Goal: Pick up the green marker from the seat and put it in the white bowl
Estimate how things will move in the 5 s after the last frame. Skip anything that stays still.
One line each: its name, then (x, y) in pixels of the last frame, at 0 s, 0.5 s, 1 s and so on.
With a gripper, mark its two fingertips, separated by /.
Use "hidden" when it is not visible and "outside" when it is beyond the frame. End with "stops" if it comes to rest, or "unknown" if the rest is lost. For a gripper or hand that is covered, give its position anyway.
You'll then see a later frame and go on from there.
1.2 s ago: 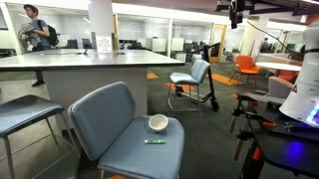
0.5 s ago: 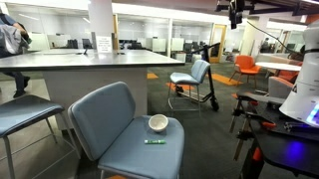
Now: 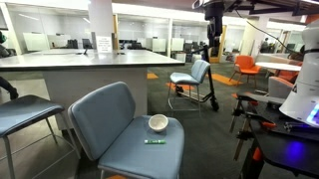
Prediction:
gripper: (210, 48)/(215, 47) (184, 74)/(189, 78) (167, 100)/(172, 106) (161, 119)/(165, 126) (158, 131)/(162, 138) (153, 137)/(156, 145) (152, 140)/(154, 145) (152, 142)/(152, 143) (152, 141)/(152, 143) (152, 140)/(155, 148) (154, 143)/(156, 148)

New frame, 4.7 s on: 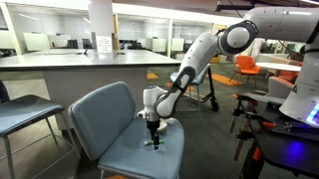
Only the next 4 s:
green marker: (155, 143) (155, 144) (153, 141) (149, 128) (150, 121) (153, 117) (155, 122) (157, 125) (158, 126)
gripper: (153, 140)/(156, 148) (155, 144)/(156, 147) (153, 141)/(154, 143) (148, 128)/(149, 129) (150, 119)/(151, 120) (153, 116)/(153, 118) (152, 113)/(153, 118) (153, 110)/(154, 116) (157, 104)/(154, 110)

